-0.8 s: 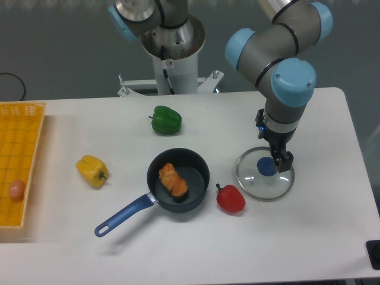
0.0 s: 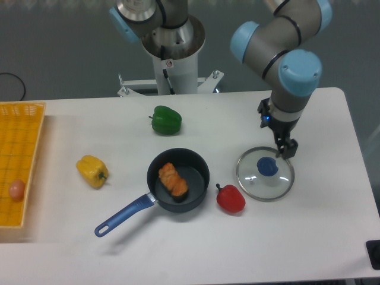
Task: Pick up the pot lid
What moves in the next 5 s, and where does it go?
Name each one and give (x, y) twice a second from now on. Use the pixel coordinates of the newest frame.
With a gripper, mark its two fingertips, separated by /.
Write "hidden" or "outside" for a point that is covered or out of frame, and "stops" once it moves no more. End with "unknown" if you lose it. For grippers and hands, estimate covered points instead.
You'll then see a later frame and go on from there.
gripper: (276, 156)/(262, 129) (294, 145)/(276, 120) (290, 153)/(272, 127) (287, 166)/(270, 140) (277, 178)/(262, 152) (275, 181)/(261, 155) (273, 180)/(260, 154) (274, 181)/(261, 154) (273, 180)/(261, 157) (272, 179)/(262, 159) (272, 178)/(263, 160)

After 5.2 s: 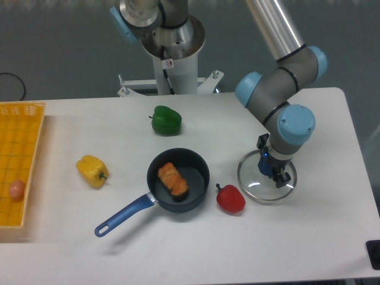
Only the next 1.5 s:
glass pot lid with blue knob: (267, 175) (270, 174) (273, 167) (272, 160)
gripper: (272, 178)/(263, 160) (275, 177)/(266, 160) (278, 170)/(268, 152) (277, 163)/(267, 145)

